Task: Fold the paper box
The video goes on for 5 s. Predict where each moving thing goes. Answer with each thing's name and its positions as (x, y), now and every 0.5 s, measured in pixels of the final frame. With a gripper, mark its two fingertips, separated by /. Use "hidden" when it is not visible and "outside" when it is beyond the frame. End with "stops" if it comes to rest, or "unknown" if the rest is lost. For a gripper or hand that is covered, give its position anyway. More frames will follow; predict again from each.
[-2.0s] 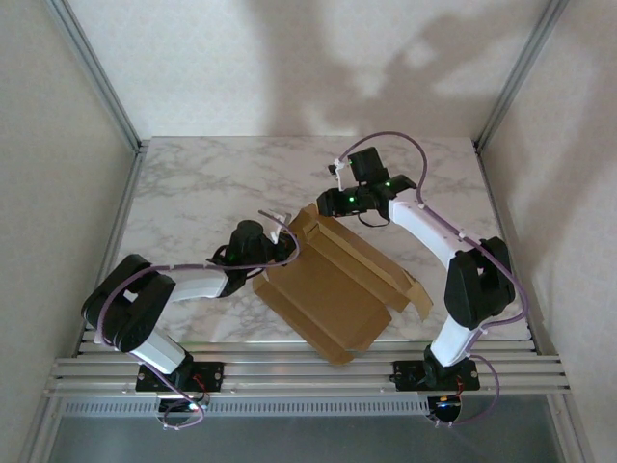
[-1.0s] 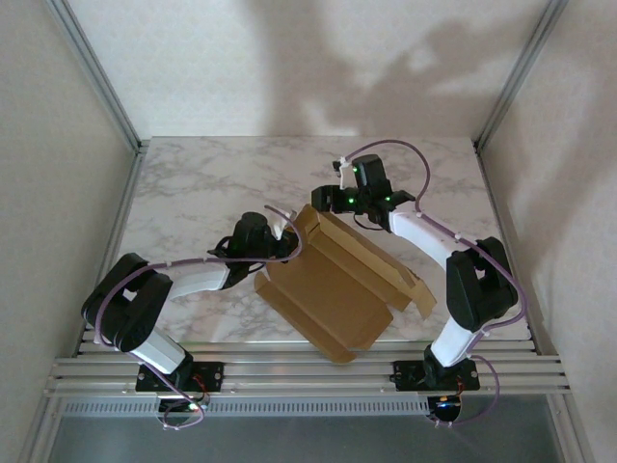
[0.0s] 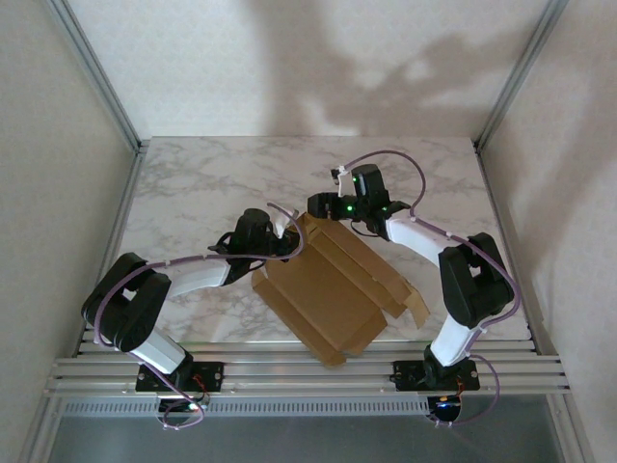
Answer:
brown cardboard box: (335, 287) (332, 287) (328, 288) (330, 289) (332, 290) (332, 291) (329, 290) (326, 287) (328, 287) (335, 278) (332, 272)
robot's left gripper: (298, 234)/(300, 235) (297, 234)/(299, 235) (281, 224)/(290, 229) (268, 231)/(278, 235) (290, 229)/(301, 237) (307, 228)/(317, 238) (314, 227)/(320, 232) (317, 224)/(320, 226) (314, 224)/(321, 228) (310, 225)/(314, 227) (280, 221)/(285, 222)
robot's right gripper: (308, 205)/(322, 205) (307, 205)/(322, 205) (312, 203)/(324, 203) (313, 204)/(325, 205) (315, 205)/(326, 206) (314, 207)/(323, 209) (315, 207)/(323, 208) (318, 204)/(325, 206) (317, 205)/(326, 208) (324, 205)/(337, 210) (353, 202)/(372, 205)

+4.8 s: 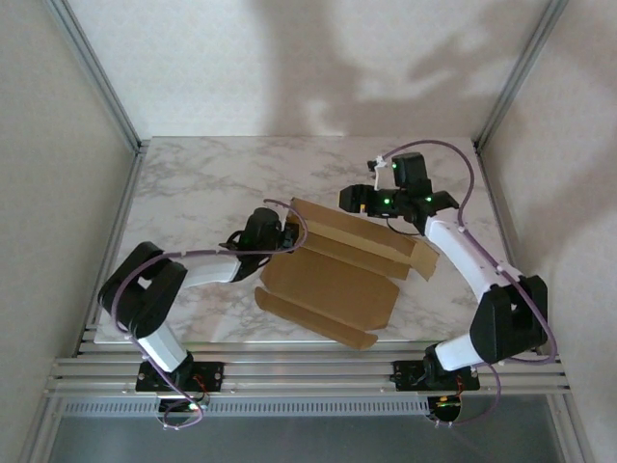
brown cardboard box: (339, 272) (317, 271) (312, 269) stops
robot's left gripper: (291, 224)/(296, 225) (260, 232)/(267, 232) (232, 245)/(261, 238) (260, 262)/(289, 262) (296, 287)/(323, 290) (305, 291)/(332, 292) (309, 292)/(336, 292) stops
robot's right gripper: (339, 201)/(357, 204) (366, 203)/(387, 208) (371, 233)/(389, 238) (369, 258)/(382, 265) (368, 253)/(380, 263) (366, 253)/(378, 262) (357, 242)/(368, 251) (358, 239)/(369, 247) (360, 240)/(373, 250) (353, 234)/(363, 242) (346, 233)/(356, 239)

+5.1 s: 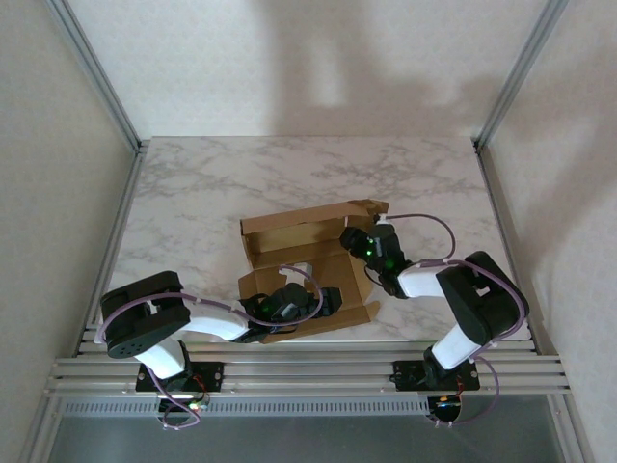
robot's left gripper: (312, 293)/(338, 293) (313, 294)/(340, 293) (314, 294)/(341, 294) (315, 294)/(342, 295) (311, 295)/(339, 296) (312, 280)/(339, 284) (283, 205)/(314, 209) (280, 190)/(311, 197) (288, 201)/(316, 211) stops
robot's right gripper: (345, 232)/(354, 238) (335, 228)/(346, 234) (331, 239)/(342, 243) (329, 242)/(339, 246) (343, 236)/(358, 239) (343, 209)/(361, 213) (335, 210)/(353, 216) (336, 208)/(344, 212) (338, 207)/(345, 211) (358, 194)/(377, 196) (364, 201)/(384, 194)

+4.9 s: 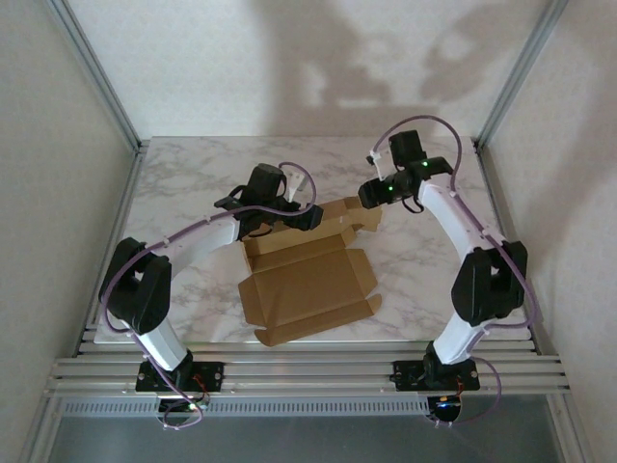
robot's left gripper: (292, 202)/(319, 213) (293, 202)/(320, 214) (294, 201)/(321, 212) (290, 187)/(319, 197) (322, 280)/(347, 299) (319, 297)/(347, 315) (320, 294)/(348, 309) (322, 294)/(351, 307) (324, 295)/(354, 306) (327, 272)/(355, 284) (277, 207)/(305, 211)
robot's right gripper: (365, 199)/(385, 192) (365, 204)/(377, 199) (367, 216)/(369, 215) (366, 220)/(367, 220) (365, 221)/(366, 220) (365, 221)/(366, 220) (361, 220)/(363, 219) (357, 227)/(358, 227) (351, 229)/(352, 228) (346, 228)/(347, 228) (330, 223)/(330, 222)

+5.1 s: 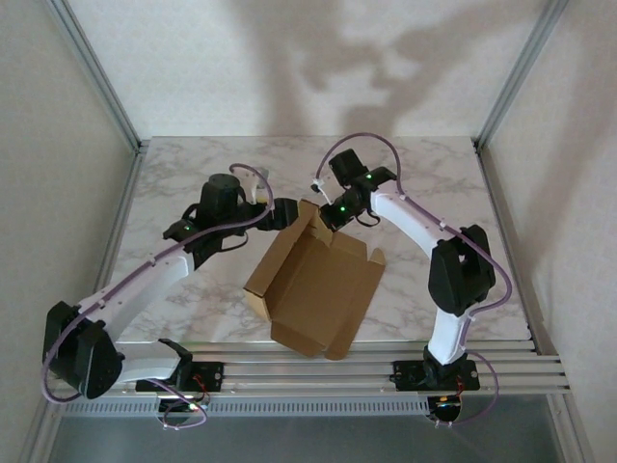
brown cardboard box: (312, 281) (313, 281) (313, 282) (313, 282) (312, 282) (312, 282) (312, 282) (308, 285) (303, 285) (298, 278) (296, 275)
robot's left gripper: (268, 203)/(296, 205) (277, 204)/(301, 205) (286, 196)/(309, 199) (288, 197)/(311, 200) (289, 197)/(312, 200) (289, 197)/(312, 201) (290, 197)/(312, 201) (291, 199)/(313, 203) (298, 198)/(318, 202) (304, 196)/(320, 200) (307, 196)/(321, 199)
robot's right gripper: (326, 222)/(327, 222) (323, 223)/(323, 222) (323, 223)/(323, 222) (322, 223)/(323, 222) (323, 229)/(330, 225) (344, 212)/(347, 211) (333, 218)/(339, 217) (316, 227)/(325, 224) (311, 232)/(322, 227) (311, 223)/(322, 218) (312, 217)/(318, 215)

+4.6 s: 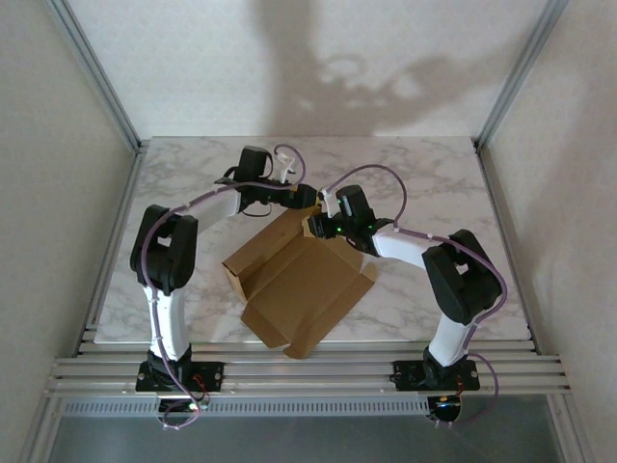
robot's left gripper: (305, 196)/(320, 200) (307, 196)/(320, 199) (305, 194)/(319, 197) (308, 197)/(323, 200) (302, 183)/(320, 187) (293, 180)/(315, 187) (305, 173)/(327, 182) (312, 188)/(332, 196) (315, 192)/(335, 198) stops
robot's right gripper: (310, 221)/(322, 217) (313, 215)/(317, 214) (314, 213)/(322, 210) (316, 219)/(328, 216) (320, 242)/(335, 237) (340, 247)/(349, 247) (327, 229)/(327, 229) (322, 220)/(322, 220) (319, 212)/(319, 212) stops

